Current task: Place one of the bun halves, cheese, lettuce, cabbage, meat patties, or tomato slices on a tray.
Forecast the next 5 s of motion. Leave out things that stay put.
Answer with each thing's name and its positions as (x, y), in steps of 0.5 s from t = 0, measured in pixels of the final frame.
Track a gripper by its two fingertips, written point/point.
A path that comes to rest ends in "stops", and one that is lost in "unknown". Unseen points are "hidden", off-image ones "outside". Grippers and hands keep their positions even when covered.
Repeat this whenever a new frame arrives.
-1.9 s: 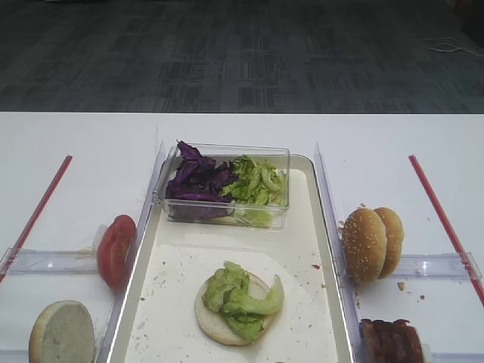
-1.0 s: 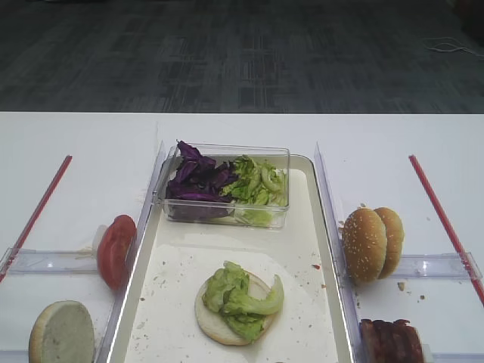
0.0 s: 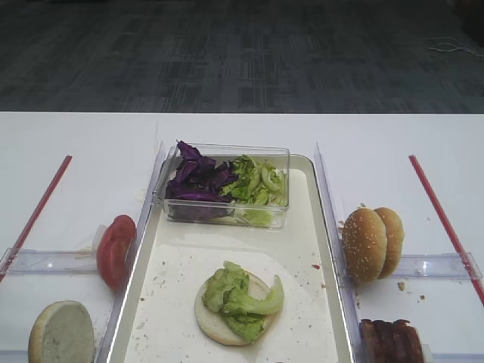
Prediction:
robot's left gripper: outside outside outside (23, 214)/(70, 218) (88, 223)/(135, 227) (105, 235)/(151, 237) (117, 237)/(161, 238) (113, 242)/(157, 244) (111, 241)/(155, 245) (112, 241)/(152, 245) (115, 246)/(154, 249)

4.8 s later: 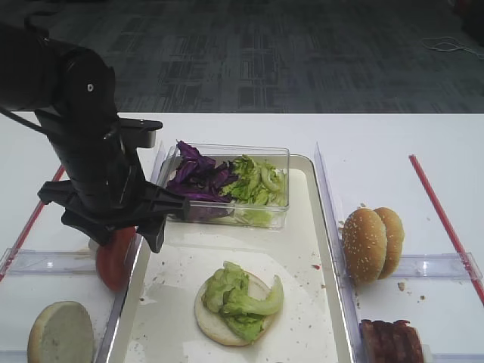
red tomato slice: (121, 250) (121, 250) (123, 251) (122, 251) (136, 230) (136, 226) (237, 262) (246, 273) (248, 286) (241, 298) (233, 306)
robot's left gripper: (113, 241)/(153, 245) (118, 254)/(155, 257) (126, 254)/(145, 256) (129, 253)/(137, 254) (131, 232)/(138, 232) (132, 226)/(139, 227) (231, 264)/(238, 265) (252, 272)/(260, 272) (250, 293)/(257, 294) (247, 296)/(255, 296) (219, 298)/(250, 301)

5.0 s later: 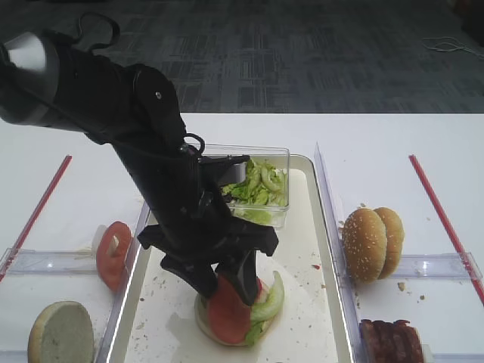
robot's left gripper: (219, 298)/(250, 301) (209, 296)/(254, 302) (221, 252)/(267, 257) (228, 181)/(279, 182) (142, 176)/(188, 193) (96, 161)/(144, 175) outside/(33, 142) outside/(1, 136) outside outside outside

